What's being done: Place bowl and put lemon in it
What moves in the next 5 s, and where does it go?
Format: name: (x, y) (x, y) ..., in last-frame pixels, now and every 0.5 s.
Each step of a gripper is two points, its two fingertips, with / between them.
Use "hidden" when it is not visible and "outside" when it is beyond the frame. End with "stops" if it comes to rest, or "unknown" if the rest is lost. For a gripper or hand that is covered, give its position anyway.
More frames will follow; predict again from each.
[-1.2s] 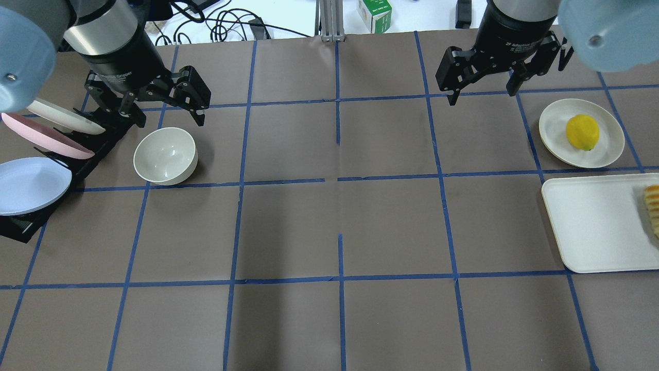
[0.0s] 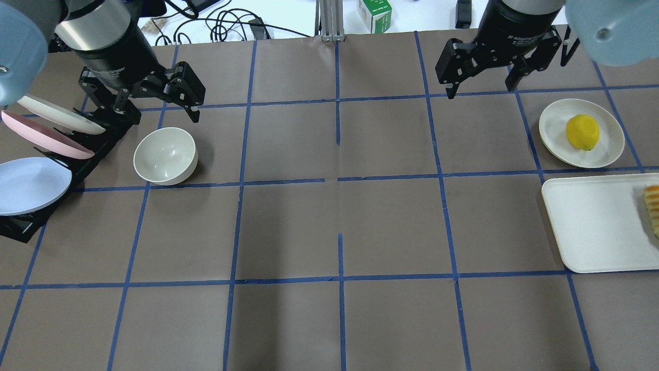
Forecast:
white bowl: (165, 157) (165, 157) (165, 157) (165, 157) (165, 157) (165, 157) (167, 157) (219, 154) (272, 152) (324, 149) (330, 153)
yellow lemon: (583, 132) (583, 132) (583, 132) (583, 132) (583, 132) (583, 132) (583, 132) (578, 119) (573, 106) (568, 93) (495, 100)
robot's left gripper: (142, 120)/(195, 118) (118, 122)/(163, 119) (110, 139)/(147, 139) (116, 151)/(149, 153) (127, 155)/(158, 156) (141, 161)/(161, 161) (148, 158)/(148, 158) (158, 151)/(158, 151) (238, 147)/(238, 147) (294, 160)/(294, 160) (311, 164)/(311, 164)
robot's right gripper: (451, 95)/(505, 88) (452, 91)/(507, 86) (528, 82)/(581, 80) (580, 91)/(624, 84) (574, 115)/(609, 107) (567, 128)/(599, 121) (566, 133)/(593, 127) (575, 126)/(597, 120) (592, 105)/(617, 99) (548, 93)/(577, 88) (469, 99)/(499, 95)

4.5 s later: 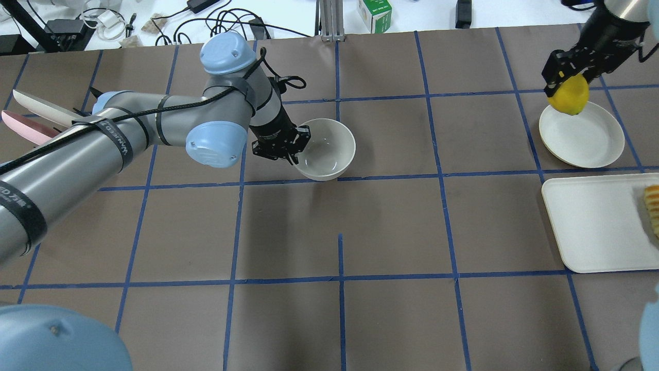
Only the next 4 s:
white bowl: (324, 149) (330, 153) (336, 157) stops
yellow lemon: (568, 93) (495, 100) (424, 109) (391, 126) (358, 142) (329, 158) (331, 156) (334, 158) (335, 161)
robot's left gripper: (294, 160)/(294, 160) (311, 164)/(311, 164) (287, 145)/(309, 140) (208, 129)/(250, 129) (169, 122)/(217, 124) (146, 120)/(197, 121) (138, 119)/(191, 118) (127, 113)/(180, 110) (126, 112)/(179, 109)
robot's right gripper: (548, 93)/(577, 88) (469, 99)/(499, 95) (406, 106)/(436, 107) (344, 121)/(371, 123) (316, 148)/(340, 150) (318, 154)/(342, 155) (321, 154)/(345, 154) (316, 134)/(357, 135) (359, 114)/(408, 114)

